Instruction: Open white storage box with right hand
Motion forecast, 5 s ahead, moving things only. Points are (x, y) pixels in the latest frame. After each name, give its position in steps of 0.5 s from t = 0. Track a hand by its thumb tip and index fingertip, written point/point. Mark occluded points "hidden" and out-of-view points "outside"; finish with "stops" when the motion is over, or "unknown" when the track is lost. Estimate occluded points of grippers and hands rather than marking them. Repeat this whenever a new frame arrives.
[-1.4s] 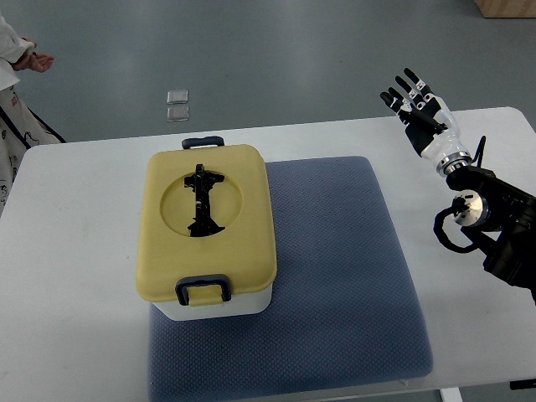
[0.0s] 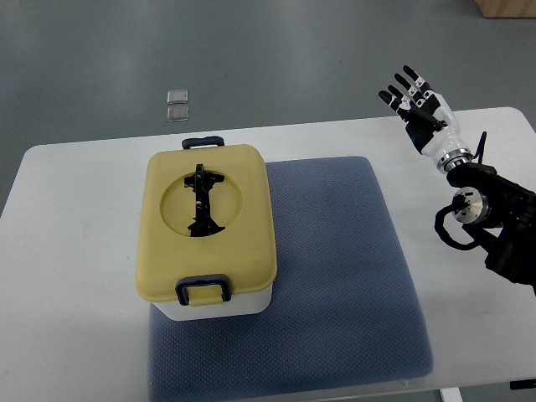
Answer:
yellow lid with black handle: (206, 219) (206, 219) (206, 219) (206, 219) (206, 219) (206, 219) (209, 220) (218, 175) (252, 133) (353, 125) (369, 168)
white and black robot hand: (382, 94)/(405, 68) (322, 129)/(301, 105) (262, 163)/(196, 141) (229, 189)/(142, 175) (233, 205)/(166, 204) (220, 197)/(180, 202) (217, 197)/(196, 207) (230, 144)/(205, 150) (268, 96)/(240, 99) (372, 93)/(351, 97) (389, 142)/(367, 143)

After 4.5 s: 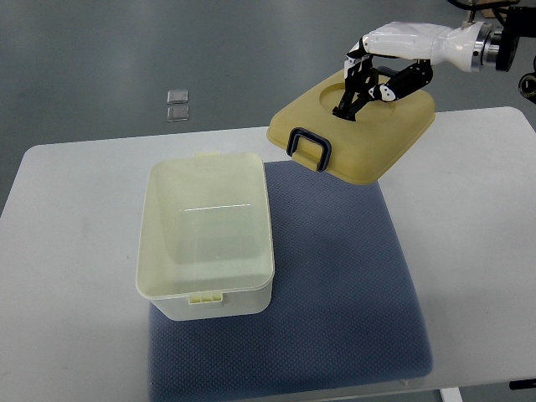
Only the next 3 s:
yellow lid with black handle: (353, 125) (369, 168) (338, 198) (338, 205) (337, 211) (337, 217) (337, 217)
white and black robot hand: (372, 93)/(351, 97) (389, 142)/(368, 142) (351, 174)/(329, 174) (348, 151)/(338, 131) (345, 129)/(347, 87) (343, 109)/(355, 54) (345, 101)/(360, 58)

